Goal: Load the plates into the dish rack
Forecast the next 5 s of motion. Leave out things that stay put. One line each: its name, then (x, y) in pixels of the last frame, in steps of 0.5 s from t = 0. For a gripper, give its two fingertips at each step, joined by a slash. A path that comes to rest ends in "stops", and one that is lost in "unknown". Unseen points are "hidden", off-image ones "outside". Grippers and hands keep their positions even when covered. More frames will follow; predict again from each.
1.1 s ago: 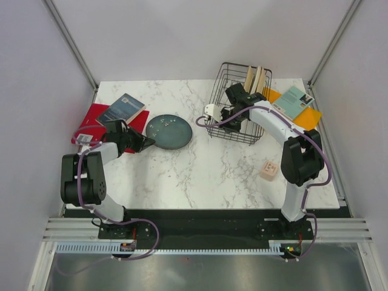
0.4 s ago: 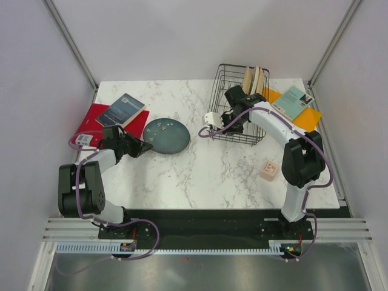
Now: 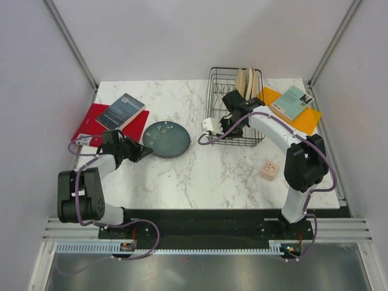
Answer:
dark teal plate: (166, 139) (172, 144) (176, 160) (192, 180) (195, 183) (196, 183) (194, 164) (216, 91) hidden (229, 73) (228, 77)
robot's left gripper: (151, 150)/(151, 150) (157, 153)/(157, 153) (159, 170)/(159, 170) (172, 191)/(172, 191) (174, 196)/(174, 196) (176, 195)/(176, 195) (154, 163)/(164, 158) (126, 140)/(141, 134) (128, 152)/(145, 145) stops
robot's right gripper: (228, 138)/(228, 138) (229, 138)/(229, 137) (222, 127)/(228, 114) (218, 189)/(226, 189) (214, 182)/(220, 187) (209, 184)/(211, 185) (211, 162)/(211, 162) (227, 76)/(227, 76) (242, 74)/(242, 74) (237, 74)/(237, 74) (236, 79)/(236, 79)

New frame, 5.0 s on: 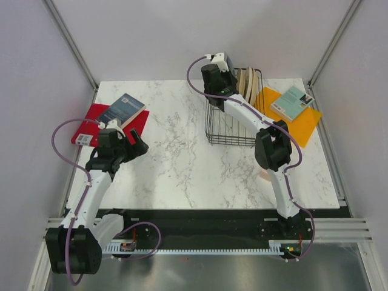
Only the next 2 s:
dark teal plate: (228, 77) (225, 89) stops
robot's left gripper: (130, 154)/(147, 146) (131, 154)/(148, 146) (132, 150)/(148, 143) (132, 144)/(149, 138) (138, 121)/(156, 122)
robot's right gripper: (236, 79)/(236, 79) (230, 85)/(237, 84) (219, 75)/(234, 73) (226, 75)/(251, 70) (266, 102)/(290, 103)

